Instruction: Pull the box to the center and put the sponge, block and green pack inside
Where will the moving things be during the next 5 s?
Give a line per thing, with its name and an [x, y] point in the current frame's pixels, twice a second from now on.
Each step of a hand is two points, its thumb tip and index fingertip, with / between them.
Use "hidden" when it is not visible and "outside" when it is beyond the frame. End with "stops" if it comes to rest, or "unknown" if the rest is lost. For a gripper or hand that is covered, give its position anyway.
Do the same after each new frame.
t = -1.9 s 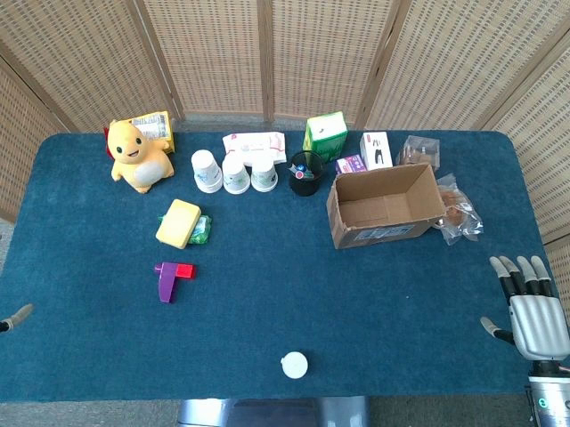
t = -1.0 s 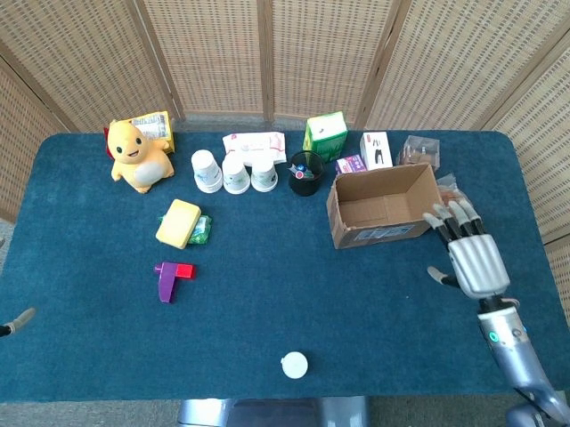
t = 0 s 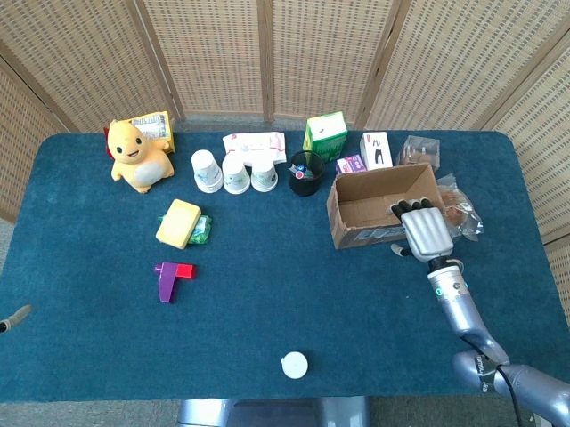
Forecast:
cardboard box: [385, 206] [395, 199] [361, 224] [305, 260] [295, 257] [301, 242] [302, 231] stops
left robot hand: [30, 306]/[0, 238] [35, 306]/[3, 236] [36, 306]/[5, 235] [37, 308]/[9, 236] [39, 308]/[13, 237] [40, 309]/[13, 238] [38, 309]/[11, 238] [35, 310]/[8, 238] [39, 310]/[15, 239] [50, 311]/[32, 241] [90, 308]/[93, 243]
right robot hand: [392, 246]/[391, 208] [393, 240]/[388, 212] [374, 258]/[362, 238] [322, 283]/[309, 272] [319, 256]/[299, 254] [314, 243]/[281, 251] [301, 239]/[265, 260] [299, 230]/[256, 256] [378, 257]/[350, 215] [454, 277]/[458, 217] [485, 302]/[505, 243]

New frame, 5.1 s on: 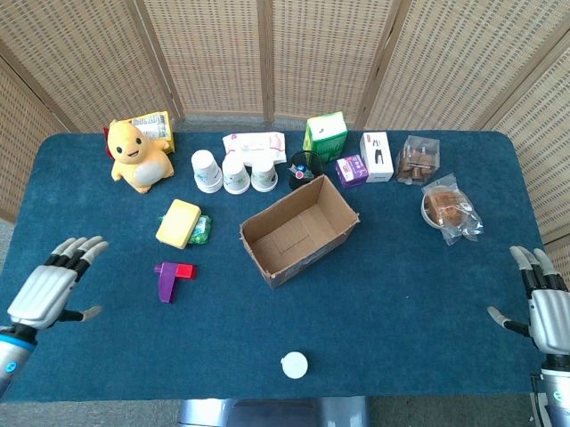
yellow sponge: [178, 223] [178, 223] [178, 223] [178, 223] [179, 226] [181, 222] [197, 208] [261, 213] [289, 216] [287, 246] [283, 249]
left robot hand: [100, 308]/[107, 244] [126, 275]/[145, 219] [152, 251]/[171, 196] [166, 251]/[189, 199] [171, 251]/[190, 207] [170, 245]/[191, 200] [190, 236]/[208, 183] [250, 240]/[272, 186] [271, 245]/[300, 188] [262, 238]/[289, 178] [188, 258]/[218, 202]

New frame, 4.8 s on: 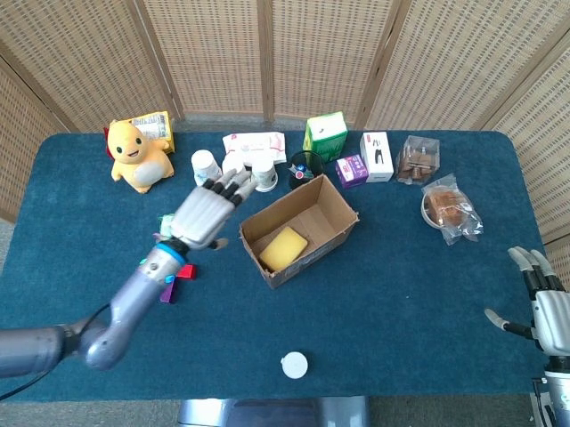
purple and red block: [172, 278] [172, 278] [172, 278] [172, 278] [173, 278] [171, 273] [183, 253] [219, 232] [272, 225] [296, 224] [306, 212]
left robot hand: [226, 241]/[256, 183] [145, 277]/[175, 223] [146, 289]/[180, 240] [153, 300]/[191, 253] [160, 301]/[195, 258] [158, 295]/[192, 253] [170, 276]/[204, 228] [207, 257]/[241, 204] [258, 245]/[292, 189] [263, 237]/[295, 177] [217, 235]/[239, 174]

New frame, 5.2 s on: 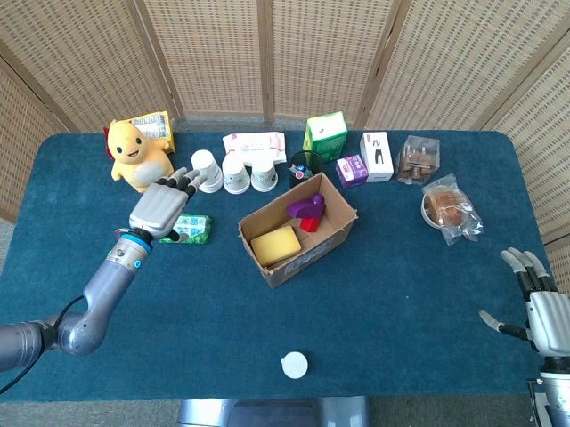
green pack: [185, 229] [185, 229] [185, 229] [185, 237] [188, 230] [212, 210] [256, 209] [287, 220] [297, 250] stops
left robot hand: [187, 237]/[206, 177] [175, 247]/[190, 193] [180, 252]/[194, 199] [183, 253]/[193, 213] [185, 246]/[195, 206] [210, 231]/[220, 183] [251, 230]/[264, 181] [277, 235]/[296, 185] [279, 238]/[308, 175] [153, 254]/[172, 192] [85, 295]/[89, 232]
right robot hand: [481, 312]/[502, 252] [480, 312]/[501, 252] [480, 311]/[501, 252] [484, 310]/[508, 249] [484, 310]/[508, 250] [488, 309]/[513, 249] [496, 307]/[523, 247] [497, 305]/[526, 246] [496, 306]/[525, 246] [493, 310]/[517, 249] [489, 318]/[507, 255]

